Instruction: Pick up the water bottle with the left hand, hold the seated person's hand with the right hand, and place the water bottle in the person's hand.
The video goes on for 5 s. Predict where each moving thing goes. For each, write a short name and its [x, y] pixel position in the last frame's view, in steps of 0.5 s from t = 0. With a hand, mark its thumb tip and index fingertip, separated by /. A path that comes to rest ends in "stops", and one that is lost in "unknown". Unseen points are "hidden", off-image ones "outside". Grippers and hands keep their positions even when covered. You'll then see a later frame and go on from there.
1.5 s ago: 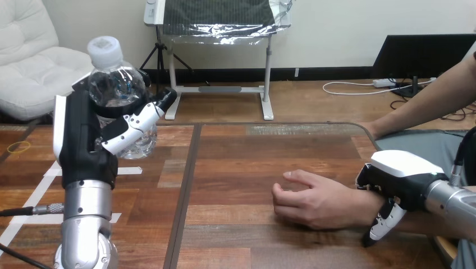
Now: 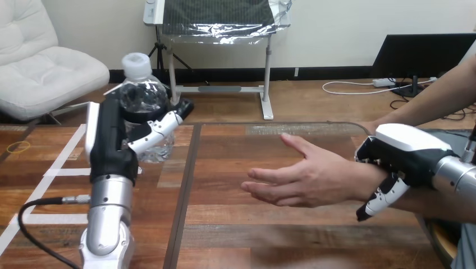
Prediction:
clear water bottle with black band: [146, 111] [157, 111] [167, 110] [177, 109] [191, 110] [206, 108] [216, 106] [213, 106] stops
left robot hand: [190, 104]/[167, 89] [197, 106]/[176, 92] [206, 103]/[185, 91] [214, 101]/[195, 89] [228, 103]/[210, 90] [243, 101]/[225, 89] [251, 101]/[235, 88] [250, 99]/[233, 87] stops
right robot hand: [359, 218]/[358, 162] [356, 210]/[356, 156] [354, 206]/[355, 152] [351, 201]/[354, 147] [343, 196]/[347, 143] [329, 190]/[334, 138] [313, 184]/[317, 132] [303, 178]/[305, 126] [299, 177]/[301, 123] stops
person's hand: [281, 135]/[248, 173] [280, 126]/[245, 168] [279, 121]/[243, 164] [278, 117]/[241, 160] [270, 121]/[235, 158] [254, 133]/[222, 158] [240, 132]/[210, 149] [237, 127]/[207, 147] stops

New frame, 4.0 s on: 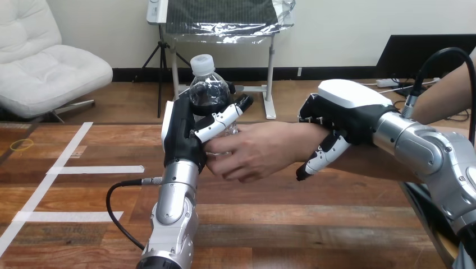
clear water bottle with black band: [212, 106] [212, 107] [211, 107] [212, 107] [213, 107] [214, 106] [214, 108] [219, 109] [221, 110] [223, 114] [224, 119]
left robot hand: [249, 99]/[232, 87] [249, 98]/[232, 87] [248, 97]/[231, 87] [249, 98]/[232, 87] [251, 98]/[234, 87] [251, 97]/[234, 85] [249, 95]/[233, 81] [243, 85]/[233, 72] [231, 76]/[231, 67] [222, 72]/[220, 63] [215, 71]/[206, 59]
right robot hand: [299, 177]/[301, 123] [299, 176]/[302, 121] [300, 174]/[303, 119] [301, 174]/[303, 119] [303, 174]/[305, 119] [304, 173]/[306, 120] [295, 172]/[297, 123] [291, 173]/[293, 126] [291, 176]/[292, 130] [290, 177]/[291, 132] [290, 176]/[291, 134]
person's hand: [235, 126]/[206, 147] [235, 126]/[206, 147] [235, 126]/[207, 147] [236, 126]/[208, 148] [238, 126]/[210, 147] [239, 125]/[213, 146] [241, 127]/[213, 146] [244, 127]/[215, 147] [246, 128]/[216, 149] [247, 131]/[216, 153] [248, 134]/[217, 158]

